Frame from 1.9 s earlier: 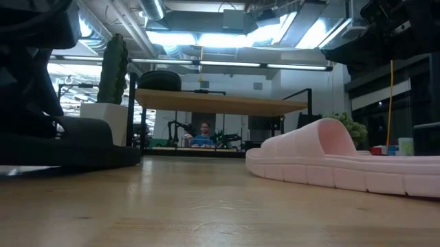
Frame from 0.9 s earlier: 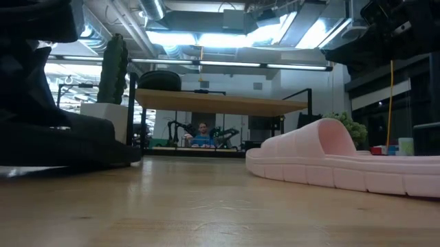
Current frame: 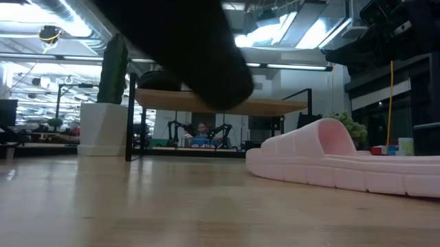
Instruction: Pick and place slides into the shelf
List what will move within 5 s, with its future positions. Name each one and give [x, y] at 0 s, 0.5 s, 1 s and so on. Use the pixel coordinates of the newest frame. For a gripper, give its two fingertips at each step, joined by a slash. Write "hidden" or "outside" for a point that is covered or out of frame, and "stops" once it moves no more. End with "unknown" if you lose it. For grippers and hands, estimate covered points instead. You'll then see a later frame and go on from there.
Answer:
black slide sandal: [172, 31] [244, 5] [229, 11] [221, 29] [216, 46] [212, 63] [208, 72] [205, 77] [203, 78] [200, 80] [198, 82]
robot's left gripper: outside outside outside [214, 11]/[214, 11] [212, 30]/[212, 30] [207, 47]/[207, 47] [203, 59]/[203, 59] [199, 65]/[199, 65] [199, 65]/[199, 65] [196, 71]/[196, 72] [195, 73]/[196, 75]
robot's right gripper: [327, 55]/[326, 56] [327, 56]/[326, 57] [327, 56]/[326, 57] [327, 56]/[326, 57] [325, 45]/[324, 45] [326, 52]/[325, 52] [326, 54]/[325, 54] stops

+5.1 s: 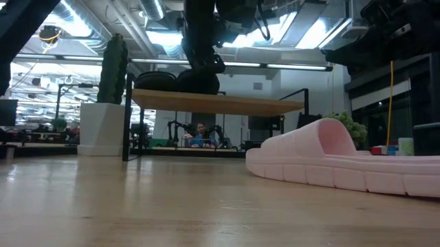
robot's left gripper: [195, 72]/[196, 75] [195, 69]/[198, 77] [202, 59]/[206, 67] [210, 25]/[214, 29] [206, 6]/[206, 6] outside outside [184, 2]/[184, 2] [153, 16]/[153, 16] [145, 21]/[145, 21] [145, 21]/[145, 21]
robot's right gripper: [327, 56]/[326, 56] [327, 56]/[326, 57] [327, 58]/[327, 59] [328, 59]/[327, 60] [327, 58]/[327, 59] [327, 58]/[327, 59] [329, 60]/[328, 60] [319, 20]/[318, 21] [262, 32]/[262, 32] [219, 55]/[220, 52] [211, 73]/[214, 69]

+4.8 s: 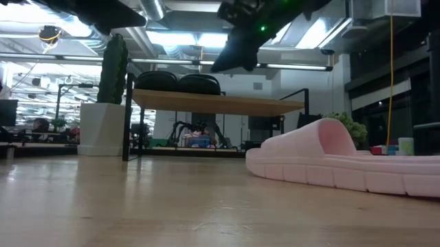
robot's left gripper: [145, 21]/[145, 21] [145, 22]/[145, 22] [145, 22]/[145, 22] [145, 22]/[145, 22] [145, 22]/[145, 22] [145, 22]/[145, 22] [145, 22]/[145, 22] [144, 25]/[144, 25] [144, 25]/[144, 25] [133, 25]/[133, 25] [128, 36]/[128, 36]
robot's right gripper: [212, 69]/[214, 65] [212, 79]/[215, 74] [214, 80]/[218, 76] [215, 79]/[217, 76] [213, 78]/[213, 78] [209, 75]/[209, 75] [210, 78]/[211, 76] [208, 79]/[211, 74] [211, 55]/[213, 50] [248, 46]/[249, 44] [290, 68]/[287, 67]

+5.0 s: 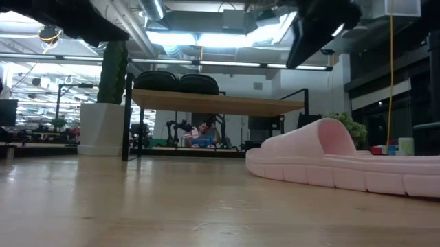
pink slide sandal: [339, 163] [339, 163] [339, 163] [339, 163] [339, 163] [339, 163] [339, 163] [342, 67] [321, 56] [289, 57] [257, 70]
robot's left gripper: [128, 36]/[128, 36] [129, 33]/[129, 33] [128, 31]/[128, 31] [115, 40]/[115, 40] [109, 53]/[109, 53] stops
robot's right gripper: [290, 68]/[287, 67] [320, 46]/[314, 50] [338, 59]/[328, 62] [349, 108]/[336, 104] [334, 120]/[321, 112] [326, 137]/[315, 128] [319, 132]/[318, 132] [296, 61]/[296, 61] [289, 34]/[289, 34] [279, 46]/[279, 45] [250, 59]/[250, 58]

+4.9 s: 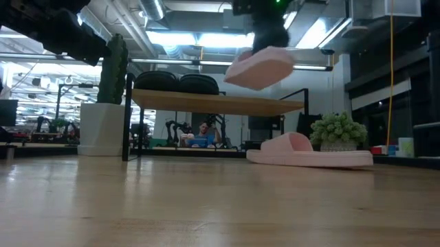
pink slide sandal: [260, 69] [248, 77] [242, 84] [241, 85] [241, 86] [241, 88] stops
robot's right gripper: [255, 56]/[255, 55] [242, 66]/[242, 66] [236, 73]/[236, 73] [236, 75]/[236, 75] [234, 83]/[234, 83] [230, 82]/[230, 82] [228, 82]/[228, 81] [225, 83]/[226, 79] [227, 68]/[228, 64] [256, 65]/[256, 62] [259, 70]/[259, 67]

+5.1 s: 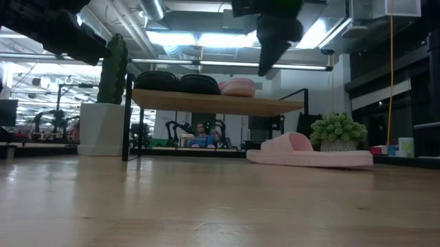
pink slide sandal: [306, 153] [306, 153] [306, 153] [306, 153] [306, 153] [306, 153] [306, 153] [302, 143] [297, 127] [305, 108] [313, 79]
robot's right gripper: [260, 75]/[260, 73] [286, 93]/[286, 89] [304, 110]/[301, 104] [301, 117]/[298, 112] [296, 131]/[293, 125] [293, 139]/[290, 134] [290, 138]/[288, 133] [288, 136]/[288, 136] [276, 109]/[276, 109] [279, 90]/[279, 90] [292, 65]/[292, 65]

